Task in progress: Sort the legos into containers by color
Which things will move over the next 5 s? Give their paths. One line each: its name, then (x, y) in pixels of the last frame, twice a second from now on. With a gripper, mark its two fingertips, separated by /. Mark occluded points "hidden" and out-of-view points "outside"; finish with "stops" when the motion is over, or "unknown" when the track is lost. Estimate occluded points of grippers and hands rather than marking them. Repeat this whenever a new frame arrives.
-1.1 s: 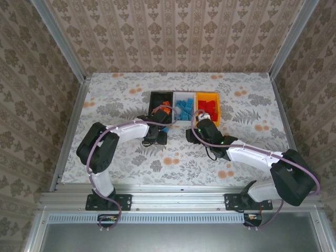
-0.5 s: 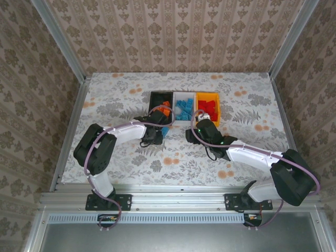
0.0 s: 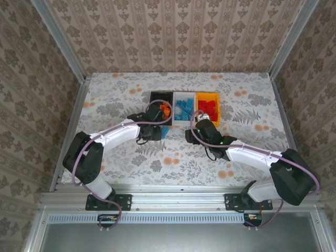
blue lego brick: (163, 132) (163, 132) (163, 132) (163, 132) hidden hidden hidden hidden (179, 112) stops
robot's left gripper: (152, 136)/(157, 136) (158, 105)/(164, 105) (157, 105)/(170, 104) (116, 94)/(133, 85) (104, 101)/(118, 89) (105, 100)/(119, 89) (106, 100)/(120, 89) (114, 102)/(128, 92) (114, 102)/(129, 92) (103, 95)/(122, 89) (104, 122)/(123, 123)
robot's right gripper: (188, 132)/(200, 131) (188, 132)/(200, 130) (188, 132)/(199, 130) (164, 135)/(178, 132) (158, 131)/(172, 132) (163, 133)/(169, 133) (175, 138)/(181, 137) (183, 102)/(189, 102) (179, 101)/(192, 99) (200, 100)/(223, 97) (224, 116)/(245, 115)

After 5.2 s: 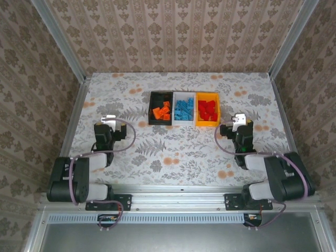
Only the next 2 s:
robot's right gripper: (225, 121)/(244, 120) (225, 113)/(244, 114) stops

